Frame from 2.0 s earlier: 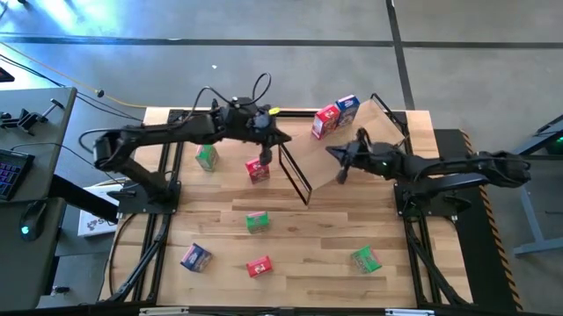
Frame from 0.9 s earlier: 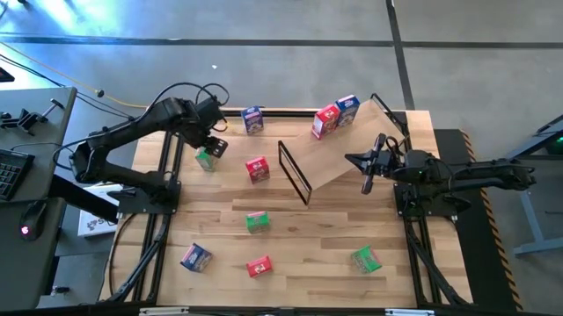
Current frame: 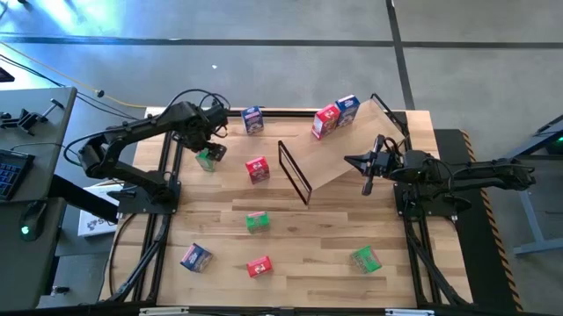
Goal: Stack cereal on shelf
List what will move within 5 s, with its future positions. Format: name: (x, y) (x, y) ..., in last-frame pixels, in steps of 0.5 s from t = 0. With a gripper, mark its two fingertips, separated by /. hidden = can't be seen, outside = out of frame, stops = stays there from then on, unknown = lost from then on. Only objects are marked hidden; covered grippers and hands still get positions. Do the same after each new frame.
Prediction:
green cereal box: (207, 158) (207, 158) (207, 158) (208, 158) (208, 157) (218, 139) (239, 127) (275, 130) (297, 134) (300, 137) (302, 140)
robot's left gripper: (195, 150)/(210, 157) (198, 149)/(210, 155) (202, 147)/(212, 153) (202, 147)/(212, 153) (203, 147)/(211, 152) (208, 132)/(215, 137) (235, 105)/(242, 111) (275, 119)/(280, 127) (288, 125)/(293, 133) stops

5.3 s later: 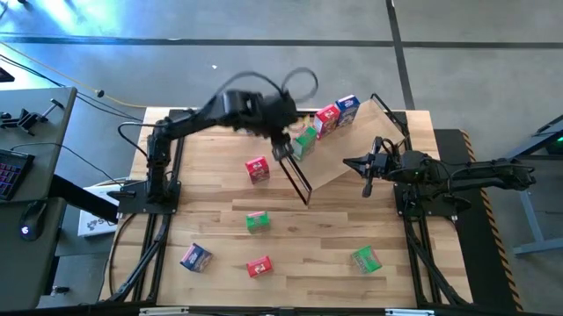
robot's left gripper: (283, 128)/(287, 138) (290, 149)/(290, 149) (293, 138)/(293, 138) (292, 136)/(292, 136) (292, 136)/(292, 136) (297, 140)/(297, 140) (286, 130)/(286, 130) (246, 114)/(247, 115) (244, 111)/(249, 121) stops
robot's right gripper: (343, 161)/(343, 161) (335, 168)/(335, 168) (316, 161)/(316, 161) (308, 149)/(308, 149) (309, 145)/(309, 145) (310, 144)/(310, 144) (312, 143)/(312, 143) (316, 148)/(316, 148) stops

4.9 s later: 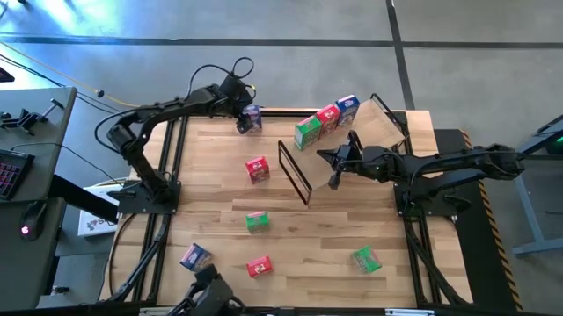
blue cereal box: (252, 119) (251, 119) (246, 113) (256, 141) (274, 182) (292, 218) (296, 225) (292, 225) stops
robot's left gripper: (242, 108)/(248, 119) (244, 113)/(249, 121) (240, 109)/(243, 116) (242, 128)/(244, 138) (268, 180)/(267, 191) (289, 209)/(290, 218) (291, 214)/(292, 226) (283, 207)/(283, 221) (269, 198)/(269, 204) (262, 175)/(264, 180) (259, 177)/(261, 182)
robot's right gripper: (317, 152)/(317, 152) (317, 152)/(317, 152) (317, 153)/(317, 153) (327, 157)/(327, 157) (340, 171)/(340, 171) (342, 178)/(342, 178) (342, 179)/(342, 179) (337, 187)/(338, 177) (314, 223)/(314, 204) (294, 229)/(297, 211) (289, 231)/(291, 214)

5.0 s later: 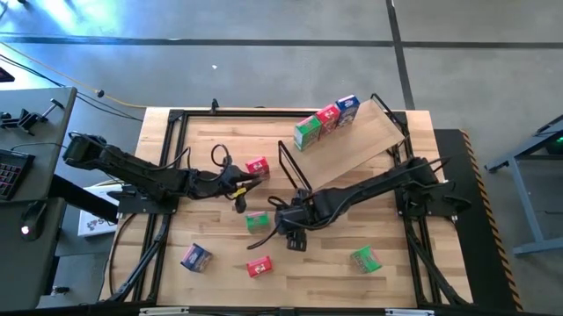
blue cereal box: (289, 225) hidden (291, 224) (335, 204) (350, 143) (351, 138) (351, 133) (352, 131) (354, 129) (355, 127) (356, 124)
robot's left gripper: (259, 177)/(261, 182) (259, 180)/(261, 184) (259, 180)/(261, 184) (263, 180)/(264, 185) (264, 169)/(265, 173) (263, 160)/(264, 164) stops
robot's right gripper: (289, 231)/(291, 214) (291, 229)/(293, 218) (296, 231)/(296, 222) (344, 203)/(343, 193) (358, 147)/(356, 137) (361, 137)/(360, 128) (359, 136)/(358, 125) (358, 129)/(358, 115) (358, 137)/(362, 126) (358, 148)/(358, 148) (360, 140)/(360, 140)

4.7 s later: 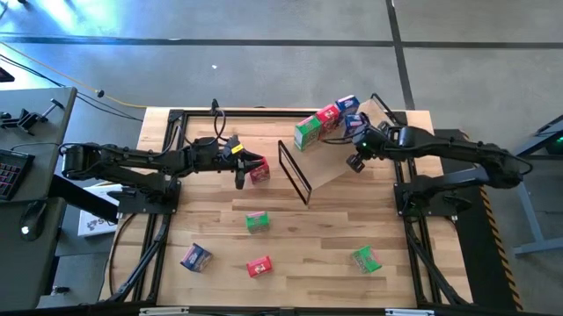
robot's left gripper: (263, 158)/(264, 162) (263, 158)/(264, 162) (262, 156)/(263, 160) (262, 157)/(262, 157) (262, 157)/(263, 157) (262, 157)/(263, 157) (262, 158)/(262, 159) (252, 163)/(254, 170) (244, 159)/(251, 172) (248, 159)/(254, 173) (248, 159)/(255, 174)
robot's right gripper: (358, 145)/(358, 145) (358, 139)/(358, 139) (354, 147)/(354, 147) (349, 145)/(349, 145) (350, 140)/(350, 140) (348, 134)/(348, 134) (348, 135)/(348, 135) (346, 149)/(347, 147) (342, 154)/(346, 147) stops

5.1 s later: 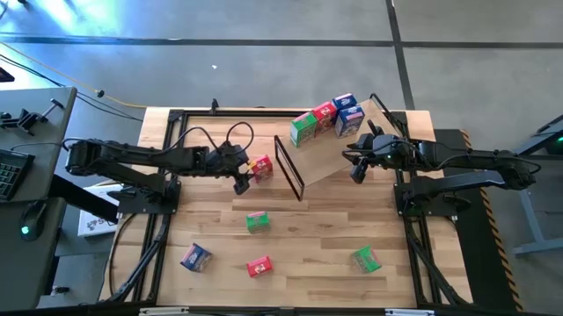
red cereal box: (261, 169) (261, 169) (260, 169) (259, 172) (261, 181) (267, 183) (270, 184) (271, 185) (271, 185) (273, 182) (307, 167)
robot's left gripper: (248, 160)/(255, 175) (251, 161)/(257, 174) (253, 161)/(257, 171) (253, 165)/(255, 175) (254, 173)/(255, 183) (261, 175)/(262, 186) (265, 175)/(265, 186) (265, 175)/(265, 186) (264, 174)/(265, 187) (255, 175)/(254, 189) (250, 171)/(249, 182)
robot's right gripper: (342, 154)/(347, 147) (342, 154)/(347, 147) (342, 155)/(346, 148) (325, 168)/(328, 156) (302, 182)/(303, 165) (280, 183)/(280, 165) (273, 188)/(273, 170) (273, 187)/(273, 175) (273, 187)/(272, 177) (275, 186)/(274, 175) (315, 166)/(313, 154)

